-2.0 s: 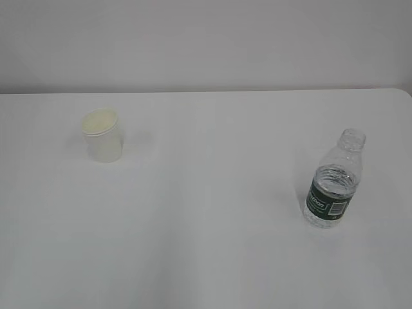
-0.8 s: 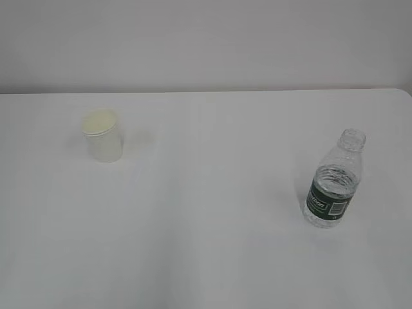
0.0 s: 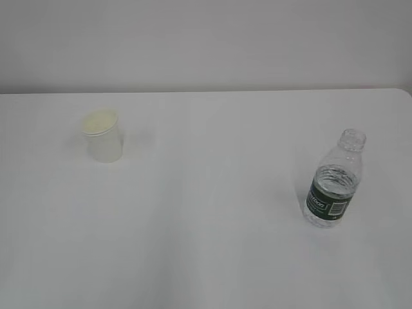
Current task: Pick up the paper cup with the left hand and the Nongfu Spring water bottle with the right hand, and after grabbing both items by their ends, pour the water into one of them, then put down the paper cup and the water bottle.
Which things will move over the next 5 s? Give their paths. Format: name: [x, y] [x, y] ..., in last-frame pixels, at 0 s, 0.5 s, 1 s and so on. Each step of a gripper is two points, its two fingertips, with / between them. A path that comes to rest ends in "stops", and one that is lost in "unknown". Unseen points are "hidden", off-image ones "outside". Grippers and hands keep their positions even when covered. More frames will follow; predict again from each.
robot's left gripper: outside outside outside outside outside outside outside outside outside outside outside/[8, 147]
robot's right gripper: outside outside outside outside outside outside outside outside [396, 76]/outside [382, 95]/outside [374, 146]/outside

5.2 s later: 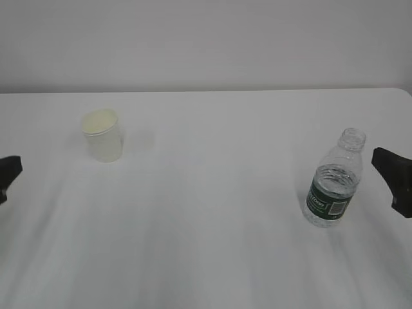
robot's left gripper: outside/[14, 159] outside/[28, 216] [1, 197]/[34, 202] [3, 194]/[36, 200] [6, 194]/[38, 201] [1, 194]/[41, 201] [3, 199]/[42, 205] [7, 210]/[45, 217] [8, 211]/[45, 218] [7, 211]/[44, 217] [8, 207]/[45, 213]
robot's right gripper: [375, 157]/outside [376, 171]/outside [365, 187]/[401, 176] [353, 220]/[386, 210] [349, 236]/[381, 226] [344, 229]/[382, 218] [334, 222]/[371, 210] [324, 214]/[360, 202] [317, 202]/[352, 191] [314, 197]/[347, 186] [307, 186]/[339, 176]

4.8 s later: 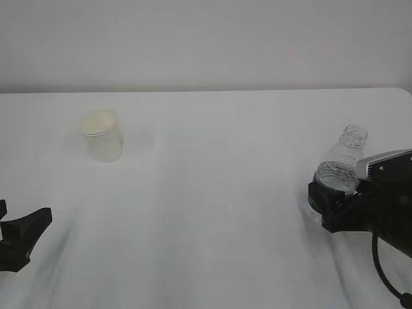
clear water bottle with green label: [337, 176] [336, 176] [334, 175] [334, 169] [342, 150] [346, 142] stops
robot's left gripper: [8, 208]/[45, 214] [8, 207]/[45, 213] [8, 207]/[45, 213] [8, 207]/[45, 213] [7, 207]/[42, 212] [18, 172]/[51, 175] [31, 168]/[64, 172] [44, 190]/[74, 195] [54, 172]/[82, 177] [66, 160]/[93, 164] [72, 156]/[101, 161]
robot's right gripper: [312, 190]/[345, 180] [305, 184]/[336, 173] [305, 184]/[330, 175] [304, 182]/[328, 172] [310, 153]/[335, 142] [315, 153]/[341, 141] stops

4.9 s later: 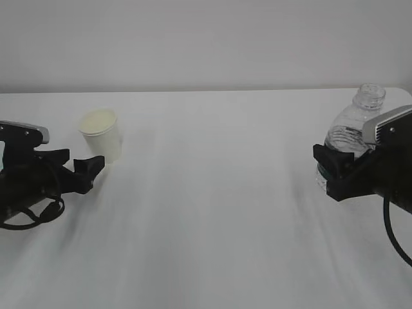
white paper cup: [102, 135] [102, 135] [102, 135] [102, 135] [101, 133] [102, 132] [101, 121] [105, 115] [123, 135] [142, 157] [184, 176]
clear water bottle with green label: [348, 140] [346, 141] [345, 142] [345, 142] [345, 142] [345, 142] [345, 144] [344, 145] [344, 145] [338, 148] [332, 152]
robot's left gripper: [71, 156]/[100, 161] [77, 151]/[106, 156] [81, 146]/[109, 149] [88, 145]/[115, 149] [93, 134]/[119, 138] [98, 136]/[120, 139] [105, 136]/[123, 140] [99, 118]/[117, 124] [127, 134]/[141, 144] [149, 159]/[158, 173] [188, 174]/[195, 192]
robot's right gripper: [316, 151]/[342, 139] [315, 152]/[341, 140] [315, 152]/[340, 140] [315, 152]/[340, 140] [315, 152]/[340, 140] [314, 153]/[340, 140] [315, 156]/[340, 144] [315, 156]/[340, 144] [315, 156]/[340, 144] [309, 160]/[333, 146] [301, 167]/[324, 150]

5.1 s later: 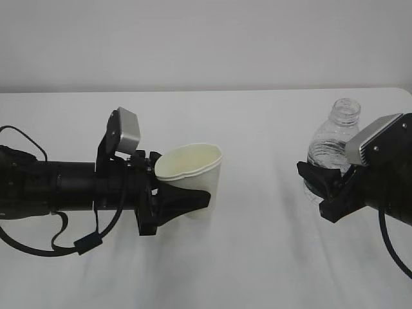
white paper cup: [191, 179] [210, 196] [229, 213] [234, 217] [235, 212] [235, 210] [236, 222] [236, 227] [237, 232] [238, 233] [241, 237]
clear water bottle with green label: [331, 153] [322, 153] [314, 153] [295, 149] [282, 143] [277, 142] [275, 143] [274, 143] [273, 142] [272, 138] [271, 133]
robot's left gripper: [195, 176]/[203, 195] [229, 198]/[236, 223] [238, 211]/[244, 239] [238, 211]/[245, 240] [239, 209]/[246, 238] [241, 201]/[248, 229] [243, 216]/[248, 246] [243, 219]/[248, 249] [248, 225]/[250, 257] [248, 225]/[250, 258] [254, 236]/[257, 270]
robot's right gripper: [301, 167]/[323, 150] [296, 172]/[317, 152] [285, 175]/[302, 151] [272, 172]/[286, 145] [257, 162]/[268, 132] [256, 160]/[264, 128] [256, 159]/[263, 126] [254, 155]/[260, 122] [253, 152]/[258, 119] [251, 144]/[255, 111] [250, 137]/[253, 104]

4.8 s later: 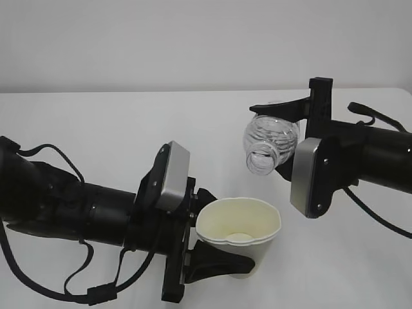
white paper cup: [239, 236] [247, 241] stops
clear water bottle with green label: [272, 136] [270, 128] [269, 125] [269, 123] [269, 121] [270, 119] [270, 118] [270, 118] [269, 117] stops
robot's left gripper: [248, 228]/[250, 261] [254, 234]/[257, 268] [254, 230]/[258, 263] [254, 230]/[258, 262] [254, 231]/[257, 264] stops
robot's right gripper: [251, 142]/[254, 109] [248, 133]/[251, 100] [248, 131]/[250, 99] [248, 124]/[249, 92] [249, 121]/[251, 89] [249, 118]/[251, 86] [249, 118]/[251, 86] [249, 118]/[251, 85] [247, 114]/[251, 81] stops

